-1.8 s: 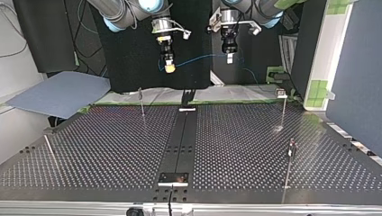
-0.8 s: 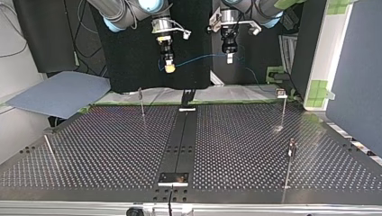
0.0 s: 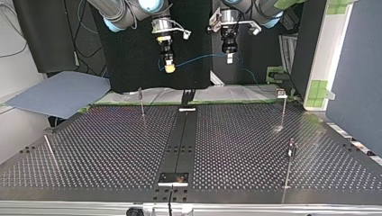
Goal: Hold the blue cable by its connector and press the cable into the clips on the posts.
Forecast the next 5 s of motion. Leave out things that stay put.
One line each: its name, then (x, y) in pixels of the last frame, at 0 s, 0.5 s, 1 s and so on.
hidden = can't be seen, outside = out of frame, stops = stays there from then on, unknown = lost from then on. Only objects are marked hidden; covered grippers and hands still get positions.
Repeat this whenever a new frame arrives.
blue cable: (214, 55) (214, 55) (214, 55) (214, 55) (214, 55) (216, 53) (219, 52) (220, 51) (224, 57) (228, 71) (233, 88)
robot's left gripper: (230, 62) (230, 62) (230, 62) (230, 62) (231, 59) (231, 58) (231, 58) (232, 57) (241, 62) (248, 74) (254, 94)
robot's right gripper: (171, 68) (171, 68) (171, 68) (171, 68) (171, 68) (171, 68) (181, 66) (180, 63) (184, 72) (186, 89) (177, 102)

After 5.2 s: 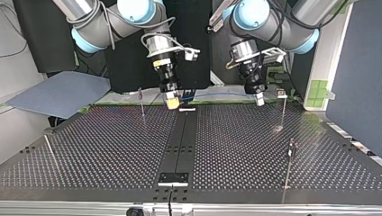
blue cable: (235, 94) (250, 105) (258, 109) (261, 110) (265, 110) (270, 121) (276, 133) (277, 134) (277, 139) (278, 145) (278, 149)
robot's left gripper: (261, 104) (285, 116) (308, 122) (301, 121) (304, 125) (312, 141) (321, 146) (323, 149) (318, 153) (323, 165) (328, 173)
robot's right gripper: (175, 103) (184, 111) (189, 123) (192, 128) (200, 132) (203, 137) (204, 140) (203, 140) (199, 142) (197, 145) (189, 157)

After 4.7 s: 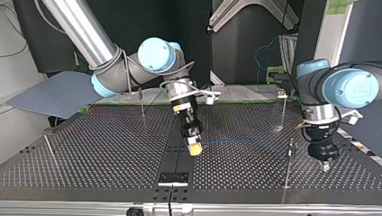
blue cable: (278, 148) (277, 149) (277, 150) (276, 151) (276, 151) (272, 146) stops
robot's left gripper: (327, 169) (324, 174) (323, 176) (320, 175) (317, 164) (307, 144) (301, 121) (300, 120) (295, 125) stops
robot's right gripper: (197, 148) (185, 161) (190, 161) (194, 157) stops

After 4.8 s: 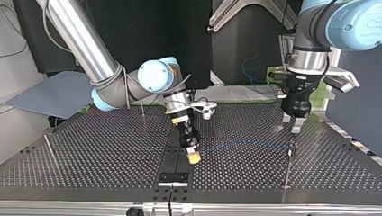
robot's left gripper: (292, 126) (293, 126) (301, 124) (300, 124) (275, 125) (275, 134) (275, 141) (268, 152) (268, 155) (271, 156) (275, 155)

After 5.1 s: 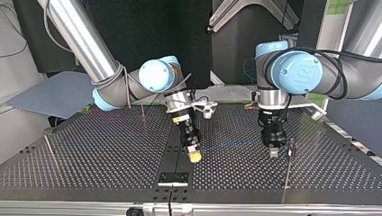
blue cable: (271, 144) (271, 138) (270, 134) (267, 128) (265, 122) (263, 121) (260, 124) (256, 126) (252, 120) (249, 115) (247, 113)
robot's left gripper: (274, 155) (266, 145) (242, 131) (222, 108) (220, 94) (217, 94) (210, 92) (194, 91) (181, 83) (178, 75) (178, 75)
robot's right gripper: (197, 154) (192, 148) (185, 131) (176, 122) (170, 112) (166, 93) (157, 80) (149, 70) (138, 71) (128, 74) (124, 75)

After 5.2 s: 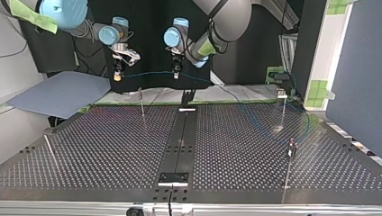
blue cable: (246, 112) (242, 110) (240, 112) (238, 113) (236, 112) (236, 112) (235, 113) (234, 116) (233, 119) stops
robot's left gripper: (177, 77) (170, 80) (163, 85) (161, 87) (160, 92) (160, 94) (161, 100) (163, 103) (164, 107) (169, 110) (168, 109)
robot's right gripper: (120, 76) (113, 85) (108, 88) (102, 90) (99, 91) (98, 93) (96, 95) (95, 99) (98, 102) (96, 107) (97, 108)

